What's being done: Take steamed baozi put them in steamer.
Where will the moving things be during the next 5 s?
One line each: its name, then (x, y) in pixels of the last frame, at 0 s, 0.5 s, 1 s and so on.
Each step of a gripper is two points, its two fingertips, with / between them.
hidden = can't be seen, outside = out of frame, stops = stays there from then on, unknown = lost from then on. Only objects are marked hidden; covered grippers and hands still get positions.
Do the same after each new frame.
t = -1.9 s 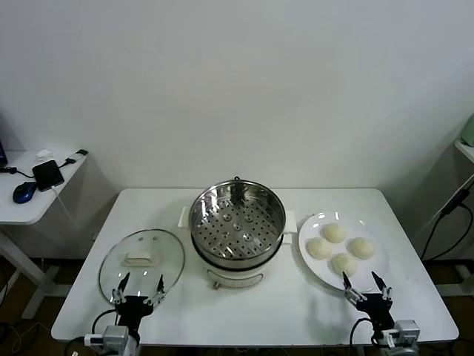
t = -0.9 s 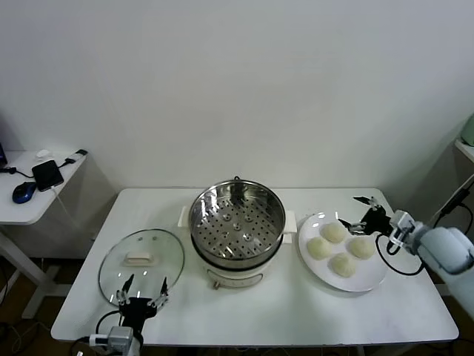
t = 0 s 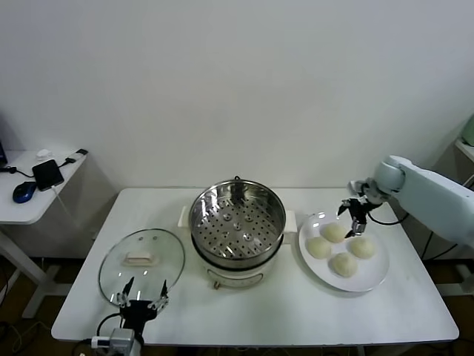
white baozi: (335, 233) (335, 233) (333, 232) (324, 207) (278, 180) (247, 204) (240, 205) stops
robot's right gripper: (341, 215)/(347, 238) (338, 220)/(344, 241) (335, 223)/(339, 242) (327, 203)/(333, 222) (260, 177)/(278, 193) (236, 199)/(259, 205) (230, 200)/(251, 205) (228, 198)/(254, 206) (282, 177)/(304, 196) (330, 215)/(341, 241) (327, 233)/(331, 258)

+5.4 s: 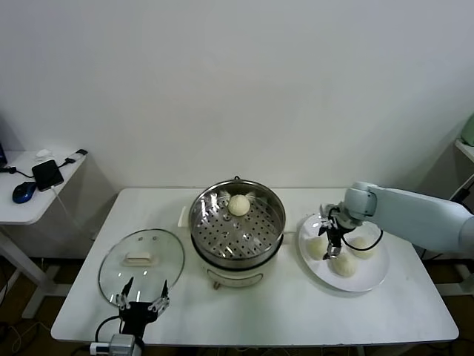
white baozi: (319, 248) (315, 223) (311, 198) (240, 200) (222, 215) (213, 225) stops
white baozi: (344, 264) (344, 264) (344, 264) (344, 264) (344, 264) (344, 264) (344, 264) (344, 264) (344, 264) (343, 264) (331, 261)
robot's left gripper: (133, 278)/(166, 280) (134, 277)/(167, 279) (134, 274)/(167, 277) (135, 270)/(168, 272) stops
robot's right gripper: (321, 236)/(325, 260) (319, 235)/(322, 255) (307, 186)/(312, 207) (236, 191)/(240, 215) (218, 210)/(221, 232) (212, 210)/(214, 236) (267, 186)/(273, 212) (344, 223)/(353, 251) (351, 248)/(358, 275) (345, 251)/(350, 277) (342, 252)/(347, 273)

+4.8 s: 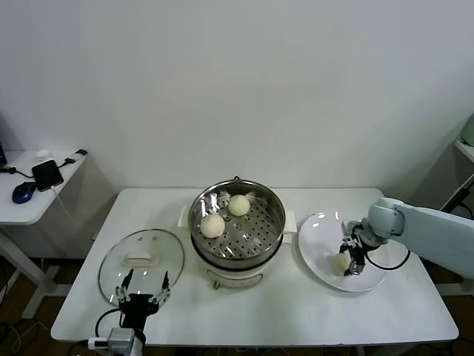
white baozi: (343, 264) (306, 253) (270, 243) (240, 237) (236, 248) stops
white baozi: hidden hidden hidden (361, 248) (361, 248) (361, 248) (361, 248) (361, 246) (357, 238) (353, 230) (337, 217)
robot's left gripper: (133, 269)/(166, 271) (135, 267)/(169, 269) (133, 267)/(167, 269) (131, 269)/(165, 270) (130, 269)/(164, 270) (131, 268)/(165, 269) (131, 266)/(166, 267) (128, 273)/(163, 275) (127, 277)/(162, 278) (128, 276)/(162, 278) (130, 271)/(165, 273)
robot's right gripper: (342, 254)/(347, 276) (331, 211)/(337, 231) (249, 190)/(269, 205) (227, 238)/(252, 243) (220, 248)/(249, 252) (247, 212)/(276, 224) (338, 182)/(357, 206) (362, 216)/(373, 240) (362, 233)/(370, 257) (362, 238)/(369, 258) (340, 205)/(346, 226)

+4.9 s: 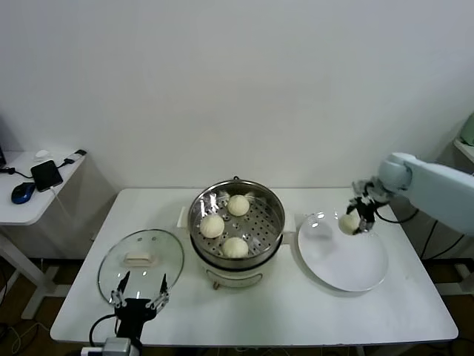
white baozi: (350, 223) (283, 194) (265, 217) (261, 227) stops
robot's left gripper: (129, 273)/(164, 275) (132, 266)/(167, 268) (131, 268)/(166, 270) (131, 268)/(166, 270) (130, 267)/(165, 269) (128, 267)/(163, 269) (127, 263)/(162, 265) (108, 258)/(144, 261) (111, 258)/(134, 270) (124, 255)/(137, 268) (130, 243)/(138, 257)
robot's right gripper: (350, 216)/(356, 237) (287, 184)/(292, 207) (263, 207)/(266, 229) (262, 216)/(265, 240) (253, 199)/(256, 225) (280, 133)/(267, 156) (342, 151)/(318, 163) (369, 240)/(342, 245) (369, 271)/(341, 273) (370, 275)/(342, 276) (371, 276)/(342, 276)

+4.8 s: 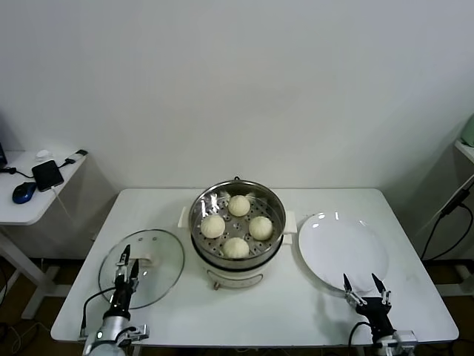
glass lid with white handle: (141, 268) (141, 268) (139, 267) (130, 251) (142, 226) (194, 215) (232, 215) (242, 217) (238, 221) stops
robot's left gripper: (128, 247)/(138, 261) (131, 243)/(137, 256) (134, 248)/(136, 252) (123, 240)/(124, 241) (114, 201)/(116, 202) (175, 190)/(176, 192) (221, 188)/(221, 190) (236, 189)/(236, 191) (234, 194)/(234, 196) (233, 196)/(234, 198) (232, 190)/(234, 203)
robot's right gripper: (371, 276)/(343, 276) (370, 277)/(342, 277) (368, 277)/(339, 277) (368, 272)/(339, 273) (369, 265)/(339, 267) (369, 264)/(339, 266) (373, 267)/(342, 269) (377, 267)/(347, 267) stops

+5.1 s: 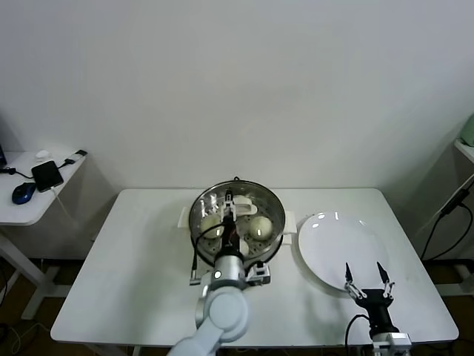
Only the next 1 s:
robot's left gripper: (231, 190)/(234, 205) (212, 187)/(223, 208) (144, 201)/(175, 214)

